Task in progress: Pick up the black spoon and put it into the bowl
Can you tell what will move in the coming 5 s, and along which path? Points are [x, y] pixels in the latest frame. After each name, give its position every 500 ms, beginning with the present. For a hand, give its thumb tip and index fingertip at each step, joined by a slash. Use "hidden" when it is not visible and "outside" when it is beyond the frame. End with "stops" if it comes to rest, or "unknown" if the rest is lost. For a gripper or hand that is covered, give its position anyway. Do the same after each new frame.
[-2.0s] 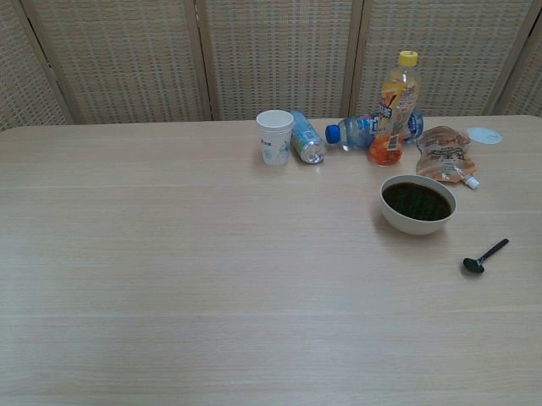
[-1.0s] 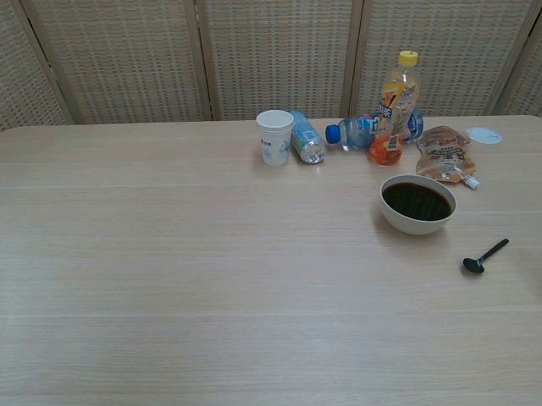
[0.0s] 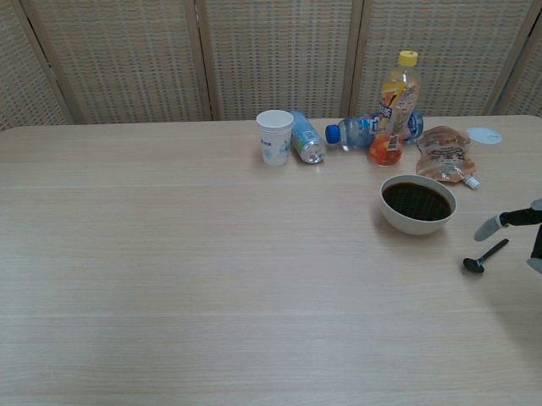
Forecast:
black plastic spoon: [484, 257] [484, 257] [484, 257] [479, 254] [472, 255] [482, 263] [498, 267] [498, 267] [505, 270] [511, 276] [511, 276]
right robot hand: [528, 261]/[476, 239] [519, 276]/[470, 256] [512, 283]/[464, 263] [512, 288]/[465, 269] [531, 294]/[487, 273] [540, 294]/[516, 272] [540, 294]/[534, 271] [540, 294]/[530, 271] [540, 295]/[536, 273] [540, 291]/[538, 269] [540, 278]/[533, 257]

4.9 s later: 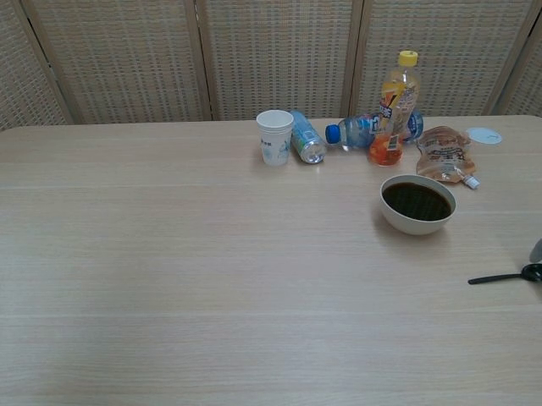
black plastic spoon: [511, 276] [511, 276] [511, 276] [511, 276] [511, 276] [511, 276] [510, 275] [506, 271] [504, 266] [507, 259] [478, 223]
right robot hand: [540, 282]/[532, 261] [540, 259]/[536, 239] [523, 256]/[505, 234] [500, 265]/[490, 248] [489, 278]/[482, 264] [486, 280]/[481, 270] [487, 282]/[483, 274] [487, 281]/[484, 276] [489, 280]/[487, 276] [493, 272]/[490, 269] [462, 235]/[457, 231]

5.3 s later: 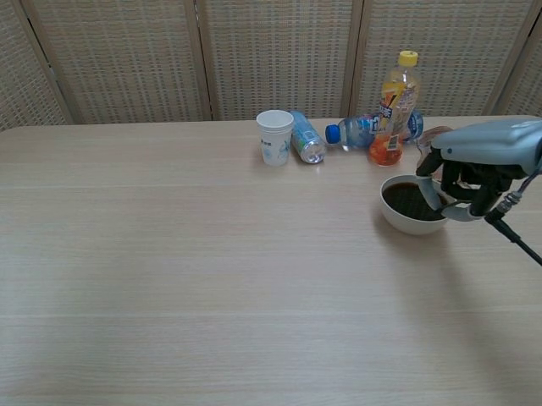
black plastic spoon: [460, 201] [411, 206] [402, 205] [410, 206] [400, 194] [401, 200] [406, 197] [403, 205] [405, 200] [404, 201] [407, 208]
right robot hand: [443, 212]/[438, 208] [395, 206]/[391, 201] [387, 200]/[384, 195] [395, 201]/[391, 197] [385, 189]/[382, 185] [387, 196]/[383, 191] [392, 193]/[388, 189] [388, 202]/[385, 197] [390, 196]/[387, 192] [389, 197]/[386, 193] [399, 207]/[383, 190]

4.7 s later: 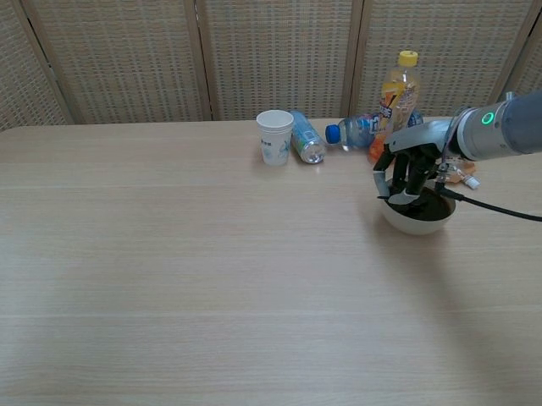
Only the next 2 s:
right robot hand: [390, 200]/[386, 196] [405, 211]/[381, 186] [449, 168]/[427, 129] [475, 142]/[455, 95] outside

